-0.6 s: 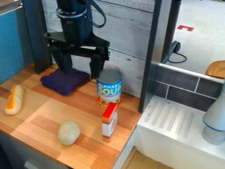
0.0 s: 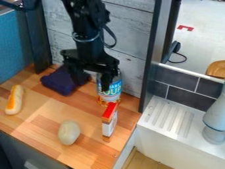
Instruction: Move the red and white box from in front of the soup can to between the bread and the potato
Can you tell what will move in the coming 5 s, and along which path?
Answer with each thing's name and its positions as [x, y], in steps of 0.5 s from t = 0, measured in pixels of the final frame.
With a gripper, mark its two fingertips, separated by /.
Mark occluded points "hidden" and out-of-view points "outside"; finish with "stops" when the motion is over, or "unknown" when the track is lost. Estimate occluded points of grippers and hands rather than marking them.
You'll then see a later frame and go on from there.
red and white box: [110, 122] [110, 122] [110, 122] [111, 120] [112, 119] [94, 104] [64, 90] [42, 93] [37, 100] [42, 102] [43, 102]
black robot gripper: [78, 85]/[105, 91] [90, 97]/[114, 103] [101, 109]/[124, 115] [105, 109]/[123, 114] [108, 109]/[122, 113] [89, 94]/[104, 98] [57, 80]/[73, 83] [34, 83]/[48, 85] [30, 91]/[43, 92] [35, 94]/[48, 94] [34, 95]/[51, 93]

